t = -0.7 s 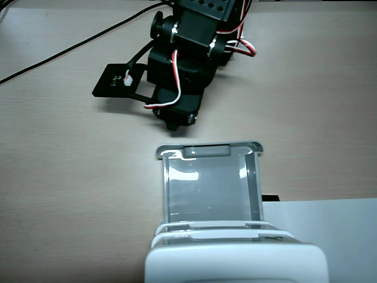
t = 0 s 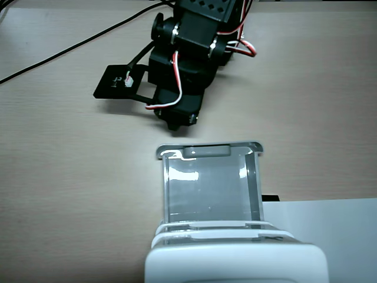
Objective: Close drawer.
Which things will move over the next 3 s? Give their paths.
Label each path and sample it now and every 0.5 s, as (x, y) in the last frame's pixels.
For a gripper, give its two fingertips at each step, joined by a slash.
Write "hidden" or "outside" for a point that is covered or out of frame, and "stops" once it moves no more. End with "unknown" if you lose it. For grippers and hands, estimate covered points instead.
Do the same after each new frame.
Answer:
translucent gray drawer: (211, 188) (211, 188) (211, 188) (211, 193) (212, 221) (215, 261) (215, 261)
gripper: (173, 129)/(173, 129) (179, 130)/(179, 130) (186, 132)/(186, 132) (195, 139)/(195, 139) (198, 181)/(198, 181) (199, 215)/(199, 215) (193, 172)/(193, 172)

